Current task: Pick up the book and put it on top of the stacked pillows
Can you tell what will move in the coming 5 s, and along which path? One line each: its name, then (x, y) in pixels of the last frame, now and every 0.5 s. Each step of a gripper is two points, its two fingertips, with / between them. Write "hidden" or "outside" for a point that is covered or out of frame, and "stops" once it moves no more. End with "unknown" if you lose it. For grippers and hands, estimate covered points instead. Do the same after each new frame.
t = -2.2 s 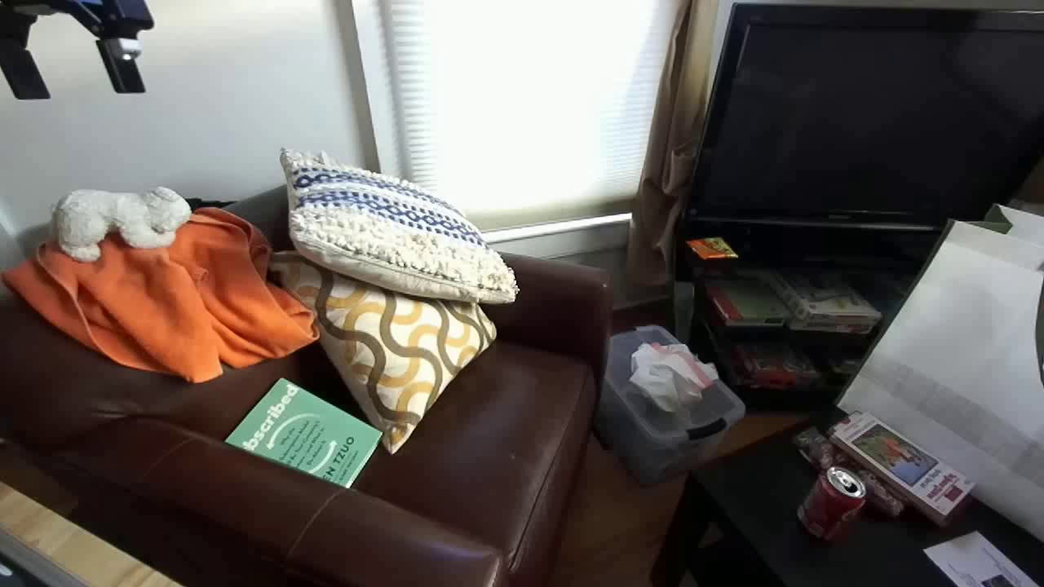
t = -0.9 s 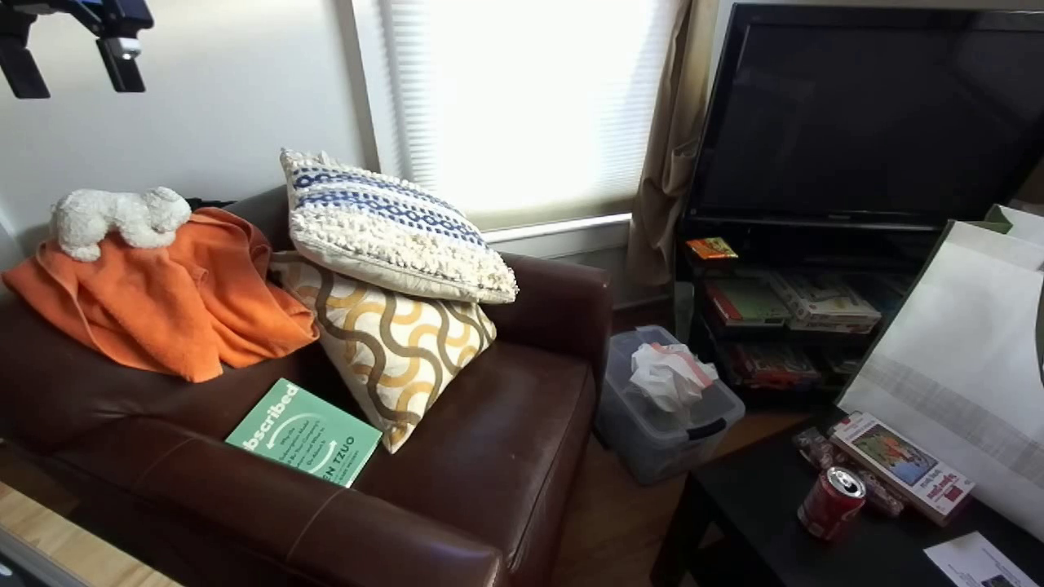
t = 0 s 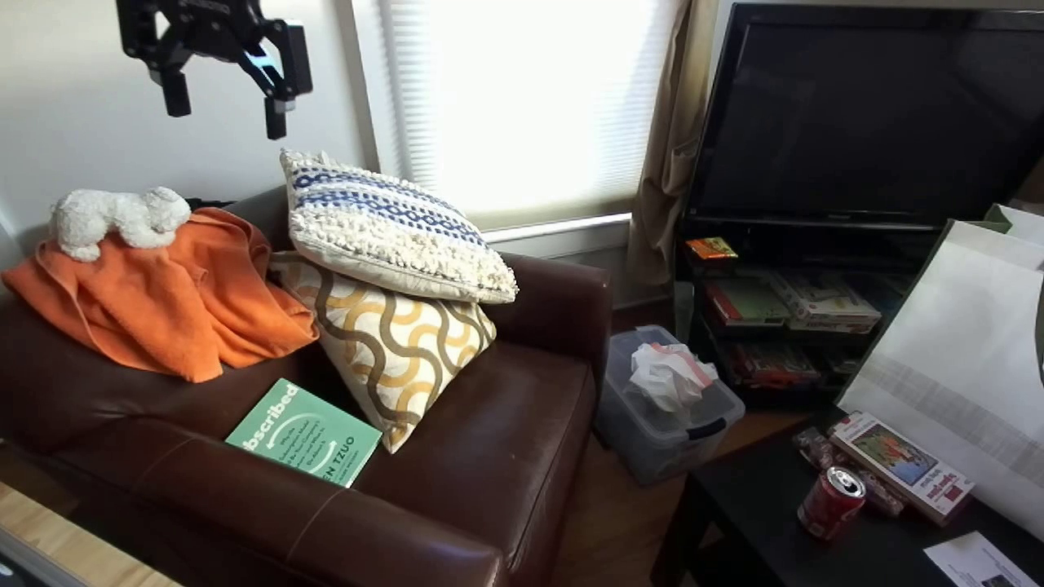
gripper: (278, 140)/(187, 120) (285, 243)/(201, 205) (285, 262)/(205, 222) (356, 334)/(307, 293) (333, 379)/(300, 340) (332, 380)/(307, 340) (330, 397)/(322, 358) (311, 409)/(302, 373) (312, 403)/(314, 367) (287, 413)/(304, 379) (278, 420)/(303, 393)

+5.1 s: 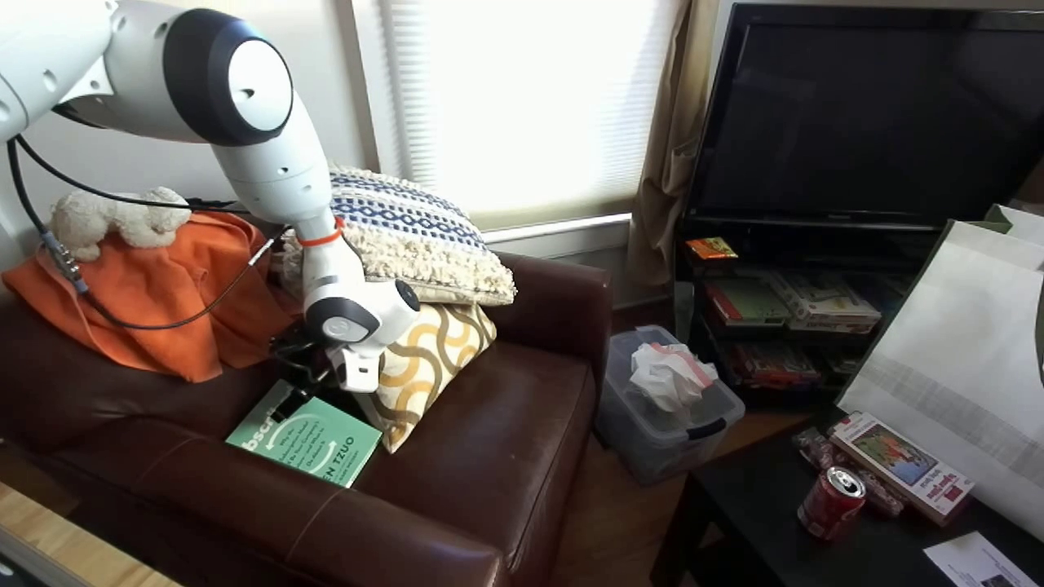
green book: (300, 442) (294, 446) (289, 450) (284, 453) (286, 454) (284, 457) (285, 457) (289, 454) (294, 451) (294, 446) (282, 432)
gripper: (278, 421)/(303, 396) (250, 418)/(271, 402) (228, 416)/(252, 408) (239, 428)/(257, 430) (250, 425)/(266, 427) (254, 433)/(287, 440) (279, 447)/(317, 451) (306, 450)/(342, 446) (323, 452)/(346, 444) (321, 450)/(330, 446) (311, 432)/(321, 427)

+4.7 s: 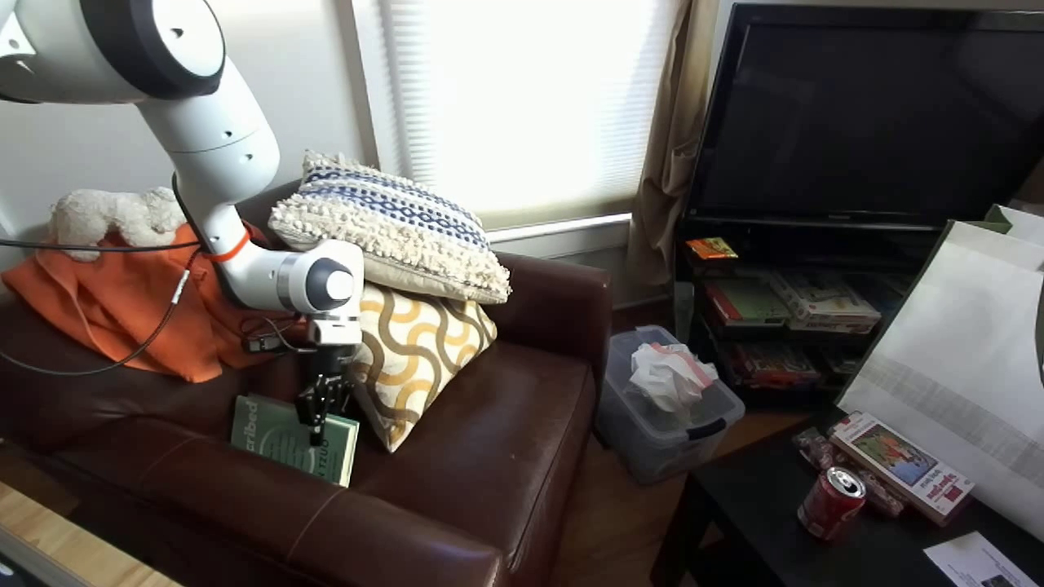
green book: (294, 444) (278, 426) (282, 400) (277, 382) (271, 365) (257, 330) (228, 263) (224, 221) (258, 198) (295, 172) (306, 158)
gripper: (320, 446)/(329, 442) (305, 422)/(315, 417) (304, 391)/(315, 384) (294, 335)/(307, 327) (295, 344)/(308, 337) (267, 337)/(284, 331) (221, 244)/(242, 240) (217, 225)/(238, 220) (241, 184)/(262, 183) (295, 155)/(315, 160) (298, 137)/(317, 144)

